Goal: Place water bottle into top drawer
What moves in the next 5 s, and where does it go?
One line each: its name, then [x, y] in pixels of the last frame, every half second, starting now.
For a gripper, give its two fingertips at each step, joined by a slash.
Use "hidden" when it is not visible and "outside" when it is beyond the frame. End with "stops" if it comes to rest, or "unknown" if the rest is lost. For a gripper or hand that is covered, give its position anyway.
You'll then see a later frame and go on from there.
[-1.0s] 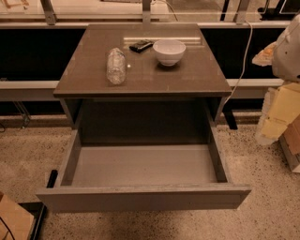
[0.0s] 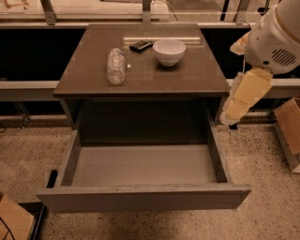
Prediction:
robot gripper: [227, 122]/[223, 118] [222, 121]/[219, 116] [198, 111]/[196, 106] [169, 95]/[167, 91] [160, 88]/[158, 83] [151, 89]/[150, 83] [127, 84]/[127, 79] [109, 78]/[109, 74] [104, 77]/[104, 72] [99, 73]/[101, 67] [95, 71]/[99, 63]

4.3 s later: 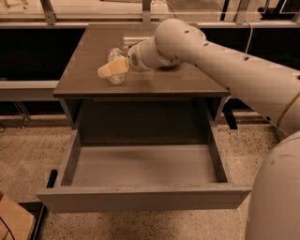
clear plastic water bottle: [116, 66] [114, 66] [112, 67] [110, 67] [109, 67] [118, 65] [134, 74] [147, 87] [145, 94] [148, 123] [153, 148]
robot gripper: [100, 74]/[101, 69] [97, 72]/[100, 65] [93, 70]/[98, 60] [93, 69]/[100, 58] [98, 69]/[104, 60] [108, 67]/[114, 58] [125, 76]/[131, 67] [139, 90]/[145, 81] [137, 97]/[143, 88] [142, 128]/[146, 117] [147, 152]/[150, 142]

